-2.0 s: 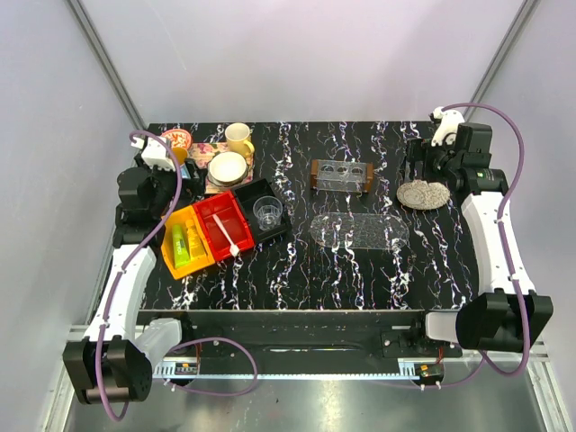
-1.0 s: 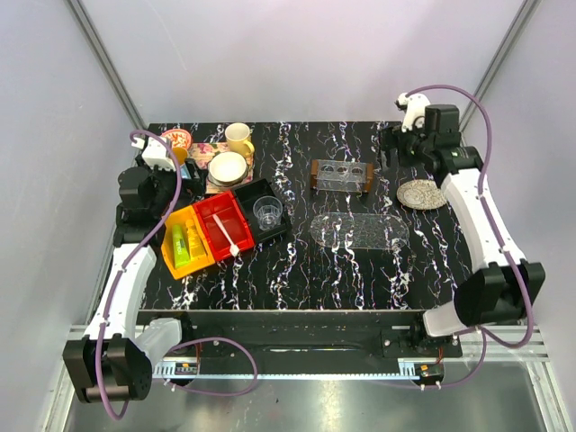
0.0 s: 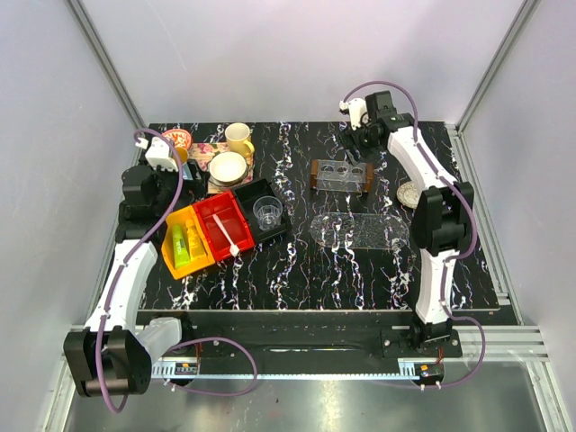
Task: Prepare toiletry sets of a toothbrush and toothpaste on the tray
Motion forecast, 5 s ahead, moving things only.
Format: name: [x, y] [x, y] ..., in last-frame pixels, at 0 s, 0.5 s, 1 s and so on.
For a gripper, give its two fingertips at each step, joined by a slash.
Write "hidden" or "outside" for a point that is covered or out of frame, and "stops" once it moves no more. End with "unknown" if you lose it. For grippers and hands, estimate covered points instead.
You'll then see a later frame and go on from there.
clear rack with wooden ends: [341, 176] [341, 176] [342, 176] [342, 176] [342, 176] [342, 176] [342, 176] [343, 175] [343, 176] [347, 180] [351, 192]
robot's right gripper: [350, 162]/[368, 150] [346, 165]/[363, 153] [353, 175]/[372, 166] [360, 171]/[379, 165] [362, 169]/[381, 166] [361, 168]/[379, 166] [360, 175]/[377, 173] [362, 175]/[372, 174] [362, 175]/[372, 174] [367, 177]/[378, 176] [374, 193]/[385, 193]

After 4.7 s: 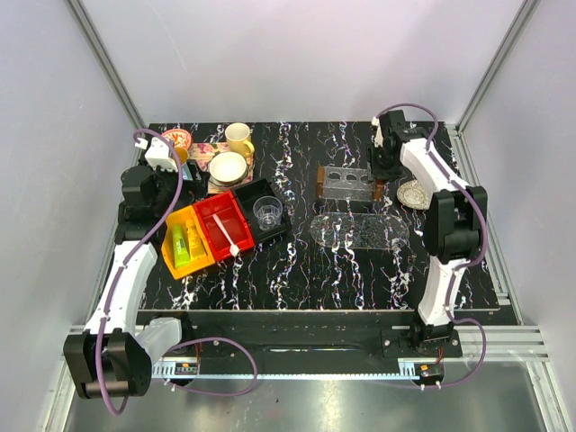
clear rack with wooden ends: [350, 184] [353, 199] [355, 214] [355, 220] [354, 223] stops
robot's right gripper: [370, 183]/[381, 182] [377, 203]/[388, 202] [377, 216]/[388, 215] [375, 218]/[386, 218] [372, 220]/[383, 219] [373, 223]/[384, 222] [373, 223]/[384, 222] [372, 223]/[383, 222] [373, 224]/[384, 223] [372, 223]/[384, 222] [369, 221]/[388, 219]

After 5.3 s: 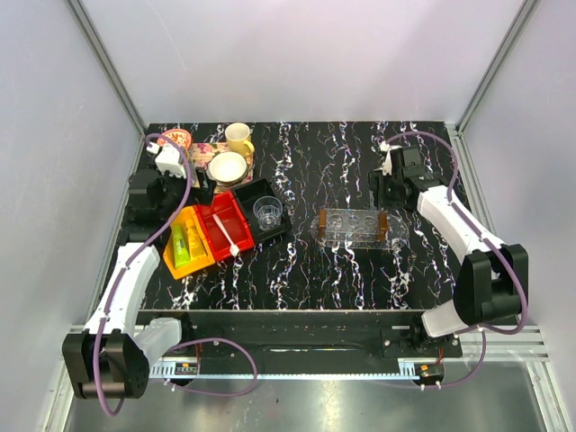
clear glass tumbler: [267, 212] [267, 212] [267, 212] [267, 212] [267, 212] [267, 211] [269, 197] [276, 170] [282, 158] [288, 148] [290, 147]
robot's left gripper: [186, 177]/[216, 181] [222, 169]/[248, 182] [243, 182]/[262, 193] [247, 196]/[259, 203] [251, 202]/[260, 206] [257, 207]/[259, 208] [259, 191]/[260, 191] [264, 164]/[266, 165] [275, 146]/[277, 147] [270, 141]/[272, 141] [274, 142]/[275, 142]
robot's right gripper: [370, 206]/[390, 204] [374, 194]/[392, 191] [379, 189]/[395, 186] [379, 189]/[395, 186] [378, 191]/[394, 188] [378, 191]/[393, 188] [376, 181]/[391, 178] [356, 161]/[369, 158] [325, 159]/[338, 155] [317, 154]/[331, 151] [309, 148]/[323, 145]

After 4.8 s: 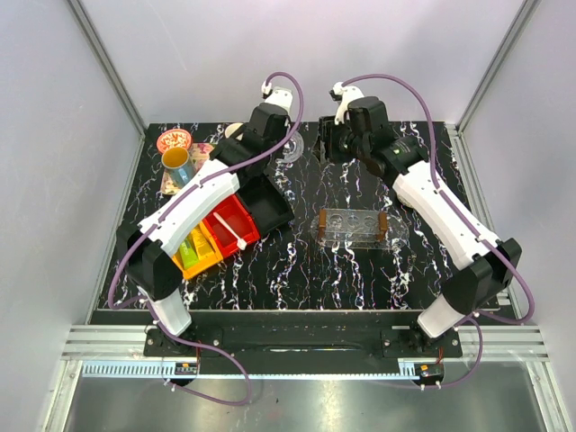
clear glass tumbler: [289, 147] [292, 147] [294, 149] [297, 152] [302, 153] [319, 163] [350, 169] [370, 186] [383, 197] [395, 204] [406, 211]
robot's left gripper: [272, 141]/[274, 141] [276, 142]/[278, 142] [277, 144]/[279, 145] [276, 145]/[283, 147] [272, 140]/[297, 148] [252, 148]/[280, 160] [223, 154]/[253, 166] [194, 158]/[225, 165] [189, 160]/[221, 167] stops
robot's right gripper: [313, 151]/[327, 148] [302, 149]/[314, 147] [301, 150]/[308, 149] [305, 152]/[307, 152] [312, 151]/[313, 151] [330, 155]/[330, 155] [364, 167]/[365, 167] [385, 183]/[385, 182] [395, 194]/[396, 193] [412, 201]/[413, 201] [421, 211]/[421, 211]

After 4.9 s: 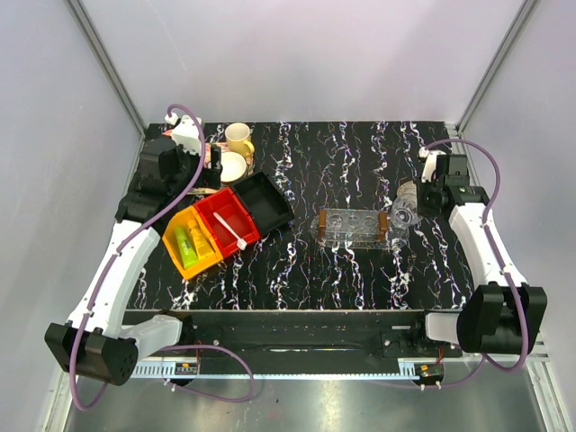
clear glass tumbler: [406, 211] [404, 217] [402, 221] stops
robot's right gripper: [420, 210]/[420, 210] [418, 216]/[419, 216] [414, 222]/[415, 222] [414, 222]/[414, 222] [412, 223]/[413, 223] [413, 224]/[414, 224] [414, 225]/[415, 225] [414, 224]/[415, 224] [413, 221]/[416, 220] [413, 217]/[418, 216] [411, 216]/[416, 216]

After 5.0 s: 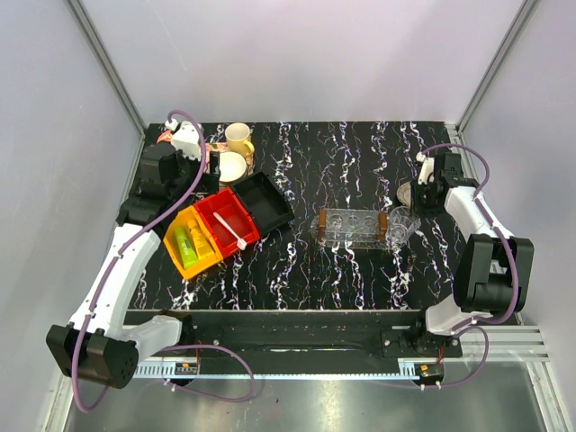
robot's left gripper: [187, 165]/[219, 172] [188, 166]/[219, 173] [188, 166]/[219, 173] [183, 167]/[215, 174] [177, 191]/[207, 202] [177, 208]/[206, 222] [176, 220]/[203, 230] [174, 232]/[196, 235] [176, 234]/[198, 232] [180, 238]/[197, 233] [185, 237]/[202, 230]
robot's right gripper: [411, 216]/[416, 216] [410, 216]/[415, 216] [409, 215]/[417, 215] [417, 192]/[428, 192] [418, 174]/[432, 173] [410, 189]/[426, 187] stops

